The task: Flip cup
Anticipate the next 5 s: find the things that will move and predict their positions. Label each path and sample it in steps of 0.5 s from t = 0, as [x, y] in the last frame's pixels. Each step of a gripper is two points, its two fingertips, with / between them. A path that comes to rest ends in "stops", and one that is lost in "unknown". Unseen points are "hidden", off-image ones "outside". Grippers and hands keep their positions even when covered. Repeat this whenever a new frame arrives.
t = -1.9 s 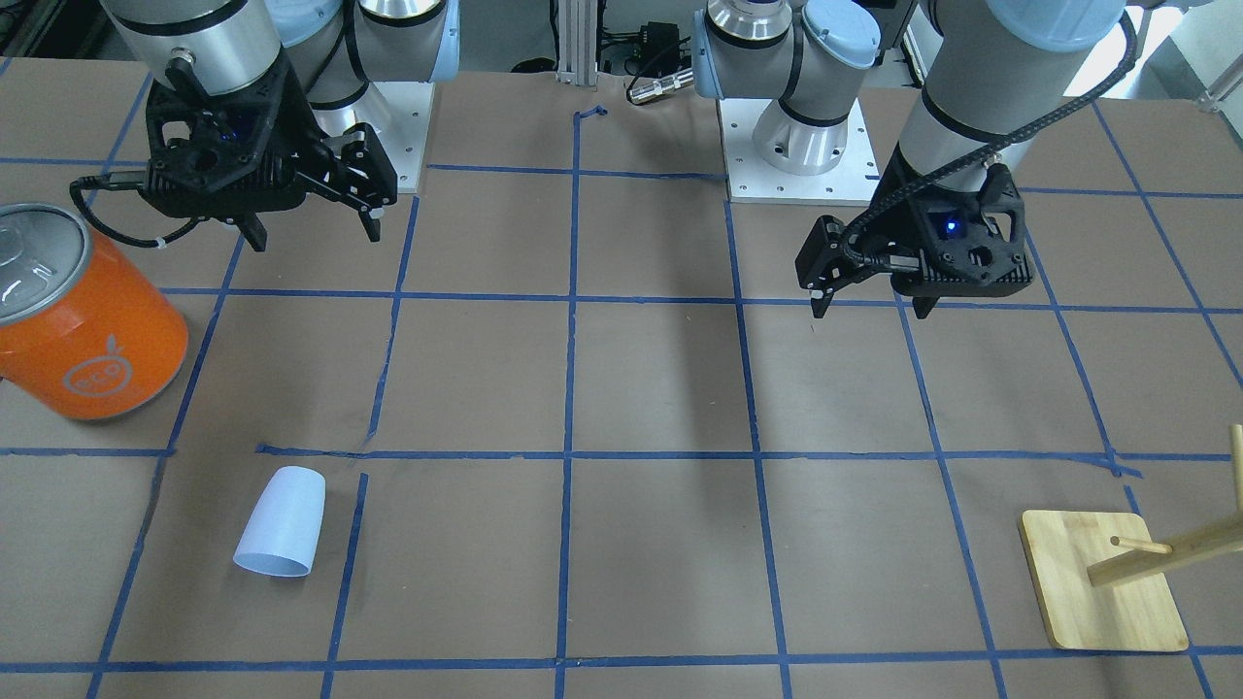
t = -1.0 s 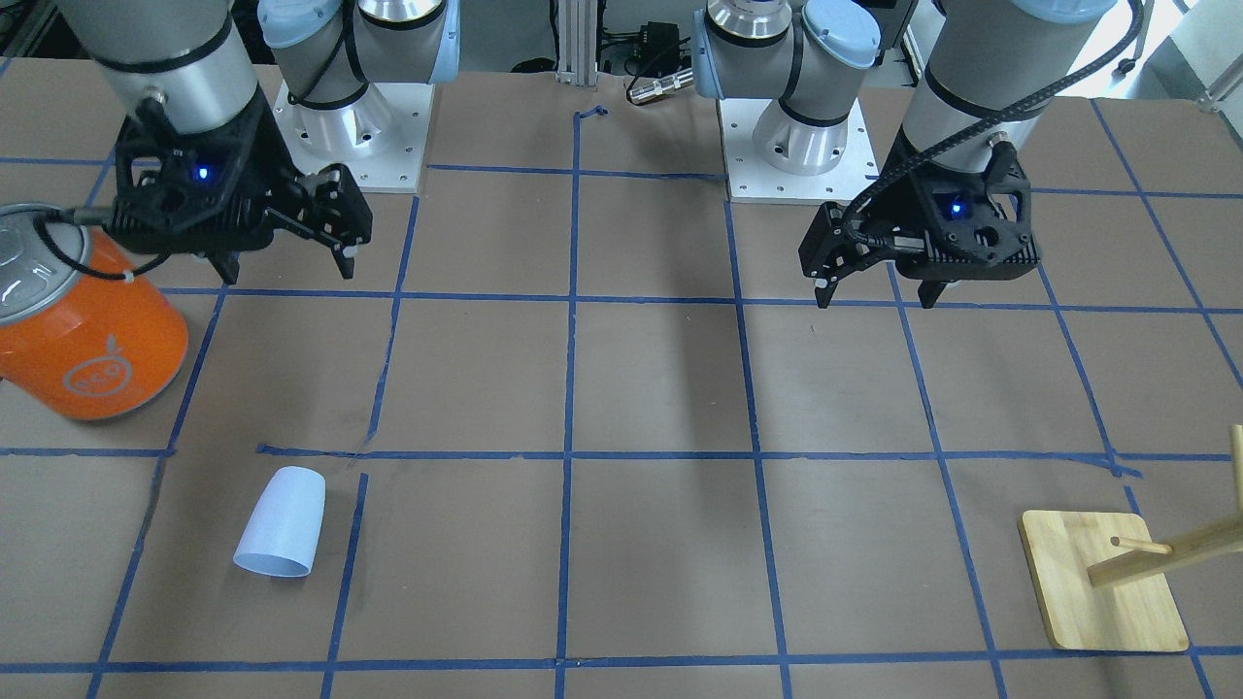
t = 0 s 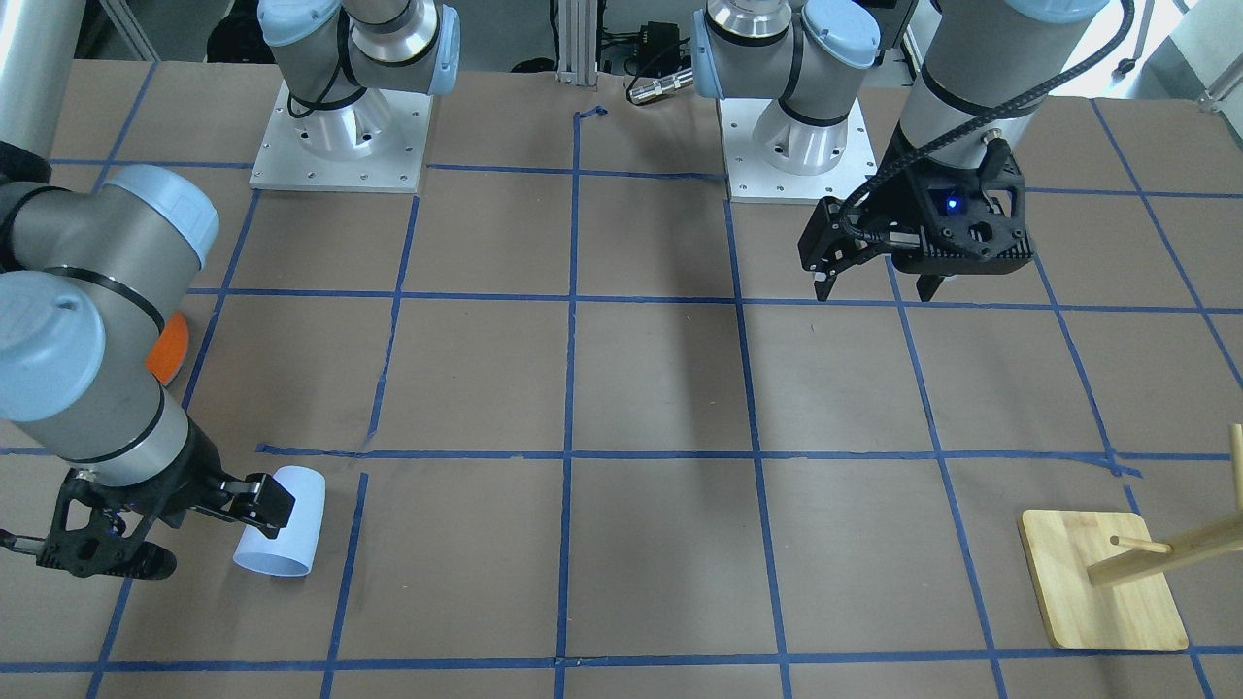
light blue cup: [282, 522] [282, 522] [282, 522] [282, 522] [287, 524] [433, 510] [506, 496] [555, 481] [602, 468] [609, 474] [616, 479]
robot's right gripper: [278, 532]/[192, 520] [306, 536]/[228, 524] [321, 547]/[246, 536] [321, 547]/[249, 538] [317, 545]/[247, 546] [460, 507]/[389, 530] [592, 459]/[541, 502] [629, 454]/[601, 504] [633, 446]/[613, 497] [631, 444]/[617, 495] [634, 436]/[620, 492]

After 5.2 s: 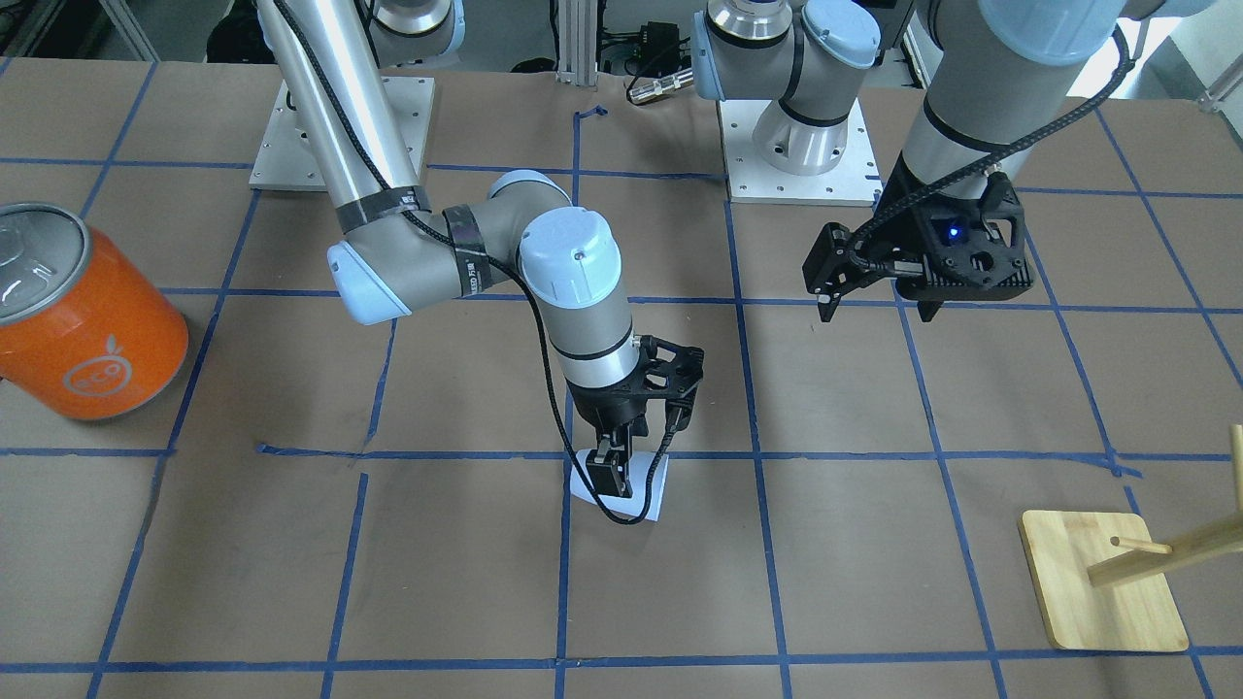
light blue cup: [620, 482] [620, 480] [620, 478] [620, 478] [620, 478] [620, 478] [633, 485] [649, 494] [666, 503] [758, 522] [862, 542]
robot's left gripper: [917, 314]/[826, 315] [914, 319]/[825, 320] [894, 347]/[809, 346] [803, 455]/[729, 445] [718, 493]/[655, 478] [680, 487]/[620, 473] [662, 481]/[611, 472] [639, 483]/[622, 482] [644, 506]/[641, 507] [714, 529]/[710, 530] [847, 548]/[842, 548]
robot's right gripper: [640, 433]/[624, 489] [604, 417]/[575, 479] [502, 415]/[440, 478] [421, 369]/[332, 414] [341, 333]/[239, 347] [320, 291]/[219, 295] [338, 273]/[241, 281] [329, 274]/[230, 280] [324, 273]/[223, 280] [315, 276]/[215, 282] [314, 284]/[216, 290]

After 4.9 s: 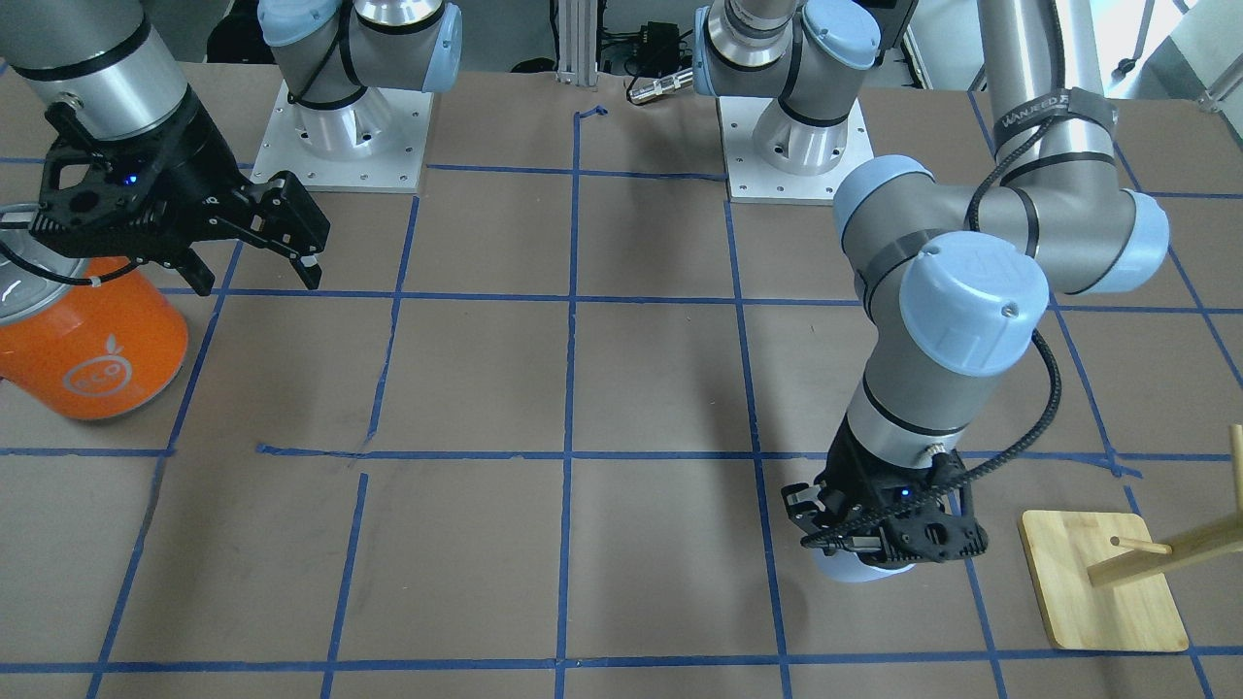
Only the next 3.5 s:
light blue cup: [860, 542] [874, 540] [887, 538] stops
robot's left gripper: [836, 545]/[830, 546] [873, 550]/[868, 550] [873, 550]/[867, 551] [900, 538]/[851, 543] [945, 455]/[858, 462] [962, 318]/[868, 324] [944, 279]/[852, 283] [929, 272]/[837, 275]

